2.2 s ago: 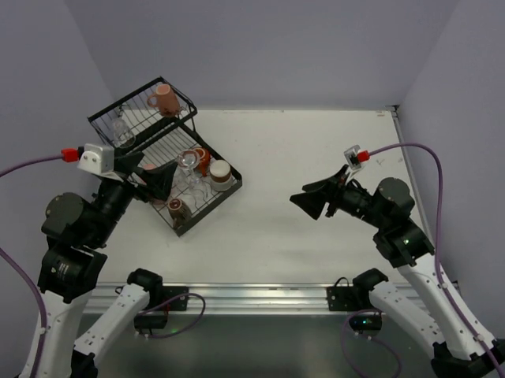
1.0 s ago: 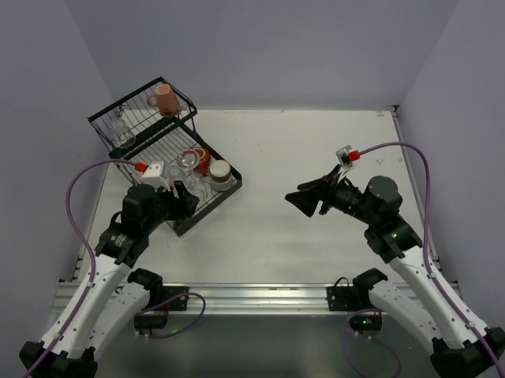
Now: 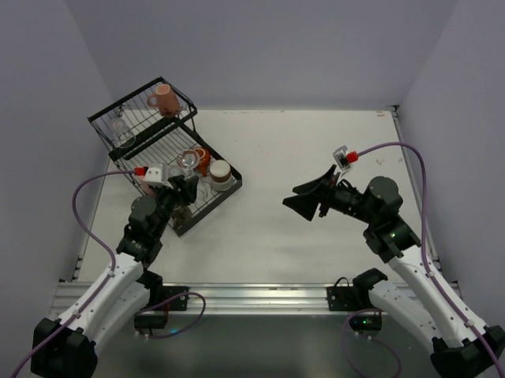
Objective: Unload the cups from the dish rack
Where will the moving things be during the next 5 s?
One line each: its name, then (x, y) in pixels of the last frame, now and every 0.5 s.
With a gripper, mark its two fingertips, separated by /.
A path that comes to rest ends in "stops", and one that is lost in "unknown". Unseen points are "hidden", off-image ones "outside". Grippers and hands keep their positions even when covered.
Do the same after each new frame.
clear champagne flute: (194, 180) (194, 180) (194, 180) (194, 180) (193, 180) (192, 179) (189, 177) (184, 171) (179, 161) (192, 158) (210, 160)
robot's left gripper: (183, 175)/(197, 176) (182, 171)/(196, 173) (183, 170)/(196, 172) (183, 168)/(196, 169) (185, 166)/(194, 167) (187, 165)/(190, 165) (183, 165)/(185, 165) (177, 157)/(179, 157) (167, 148)/(169, 148) (176, 143)/(178, 143) (188, 140)/(189, 141)
robot's right gripper: (284, 199)/(292, 189) (281, 204)/(288, 193) (280, 208)/(286, 196) (280, 210)/(285, 198) (278, 211)/(283, 199) (277, 211)/(282, 199) (274, 210)/(279, 199) (267, 201)/(272, 193) (256, 185)/(261, 187) (259, 173)/(260, 175) (261, 173)/(260, 174)

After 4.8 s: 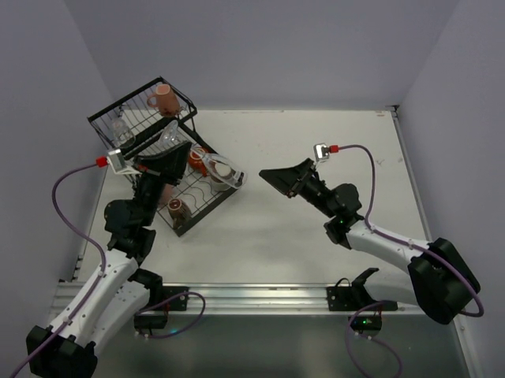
clear champagne flute: (208, 160) (215, 161) (215, 165) (216, 166) (225, 165) (233, 156) (248, 149) (281, 139) (299, 139) (304, 141) (304, 143)
robot's left gripper: (187, 141)/(188, 141) (192, 141)/(192, 141) (194, 147)/(195, 147) (195, 149)/(196, 149) (195, 151)/(198, 156) (198, 158)/(202, 169) (191, 170)/(206, 180) (190, 176)/(211, 188) (197, 182)/(218, 198) (203, 188)/(224, 206) (205, 188)/(226, 206)
robot's right gripper: (261, 172)/(261, 173) (255, 178)/(252, 180) (248, 185)/(245, 186) (245, 185)/(244, 185) (254, 182)/(254, 182) (263, 177)/(263, 177) (270, 171)/(270, 171) (296, 148)/(296, 148) (304, 136)/(304, 136) (305, 136)/(305, 136) (302, 140)/(302, 140)

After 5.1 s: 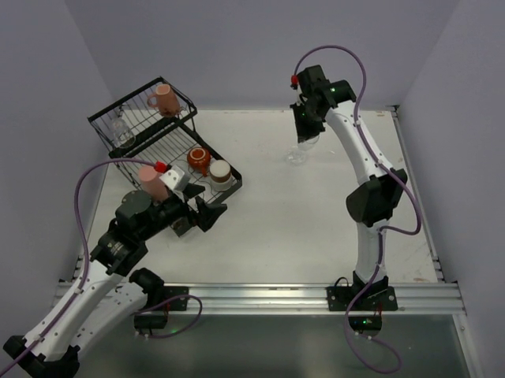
white cup with brown band: (221, 175) (221, 175) (221, 175) (221, 175) (221, 175) (221, 175) (218, 174) (218, 173) (252, 175) (270, 188) (295, 187)
robot's left gripper: (205, 188)/(226, 206) (206, 188)/(226, 205) (205, 187)/(226, 203) (199, 184)/(223, 196) (200, 175)/(226, 178) (206, 169)/(232, 171) (211, 167)/(231, 169) (201, 158)/(222, 158) (240, 169)/(249, 172) (259, 179)/(262, 186) (254, 179)/(265, 189)
robot's right gripper: (301, 140)/(301, 140) (300, 140)/(301, 140) (290, 131)/(304, 128) (286, 118)/(307, 115) (294, 128)/(318, 127) (295, 170)/(312, 165) (293, 173)/(309, 168) (288, 180)/(300, 176) (282, 191)/(285, 188) (281, 196)/(281, 193) (292, 187)/(292, 187)

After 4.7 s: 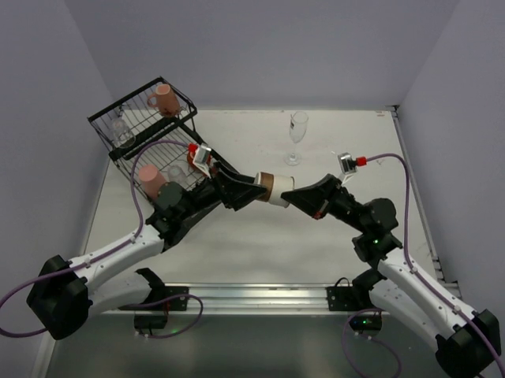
white cup with brown band: (275, 189) (314, 184) (346, 158) (357, 154) (358, 159) stops
brown metallic mug: hidden (179, 212) (179, 212) (179, 212) hidden hidden hidden hidden hidden hidden (224, 187)
robot's left gripper: (262, 181)/(266, 188) (223, 165)/(243, 178) (181, 178)/(210, 189) (183, 184)/(211, 195) (186, 185)/(214, 195) (178, 187)/(208, 194) (167, 201)/(197, 198) (159, 205)/(185, 198) (170, 205)/(186, 201) (168, 185)/(185, 180) (215, 176)/(225, 177)
robot's right gripper: (282, 194)/(282, 194) (314, 186)/(314, 186) (347, 161)/(347, 161) (349, 146)/(349, 146) (350, 155)/(350, 155) (341, 137)/(362, 143) (315, 156)/(335, 162) (296, 177)/(310, 178) (290, 182)/(303, 181) (265, 195)/(274, 193) (251, 200)/(256, 195)

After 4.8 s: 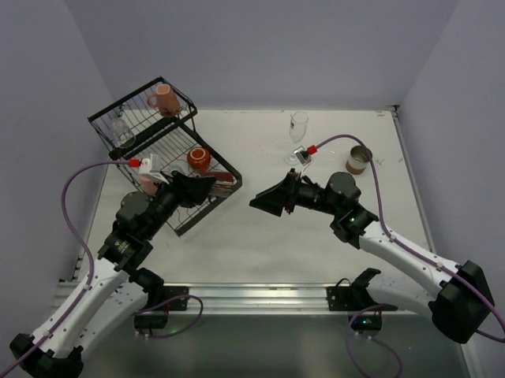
brown metallic mug: (219, 185) (238, 191) (260, 190) (294, 181) (325, 169) (331, 162) (326, 165) stops
robot's left gripper: (203, 177)/(214, 177) (230, 179)/(235, 182) (239, 186)/(248, 192) (182, 168)/(209, 172) (164, 180)/(195, 183) (163, 180)/(194, 183) (161, 181)/(193, 182) (151, 180)/(183, 178) (137, 183)/(167, 173) (138, 184)/(164, 173) (139, 182)/(157, 173)
robot's right gripper: (251, 202)/(256, 197) (251, 196)/(255, 192) (254, 193)/(254, 193) (306, 180)/(306, 180) (316, 161)/(316, 161) (323, 157)/(324, 157) (317, 162)/(323, 163) (312, 147)/(334, 150) (290, 176)/(309, 177) (284, 179)/(299, 177) (281, 181)/(295, 178)

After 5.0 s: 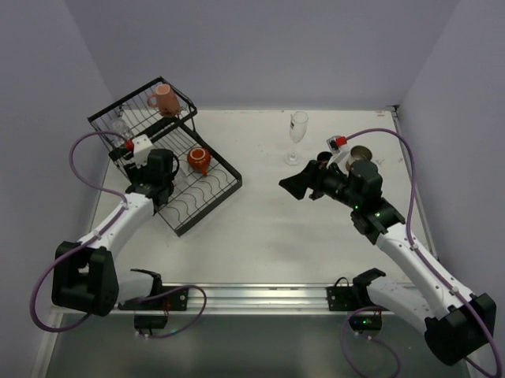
tall pink tumbler: hidden (156, 178) (184, 171) (207, 171) (226, 177) (259, 168) (286, 177) (284, 177) (280, 176) stops
robot's left gripper: (139, 182)/(157, 172) (136, 176)/(155, 167) (153, 175)/(171, 169) (193, 168)/(202, 168) (205, 175)/(211, 178) (201, 173)/(217, 177) (174, 175)/(200, 181) (177, 183)/(203, 188) (175, 182)/(201, 187) (175, 183)/(202, 186) (171, 184)/(198, 180)
robot's right gripper: (281, 181)/(295, 178) (272, 187)/(285, 183) (253, 197)/(260, 194) (243, 198)/(245, 195) (242, 187)/(243, 185) (259, 174)/(259, 174) (281, 182)/(281, 182) (274, 172)/(274, 172) (270, 179)/(271, 179) (259, 178)/(276, 168) (255, 172)/(277, 160)

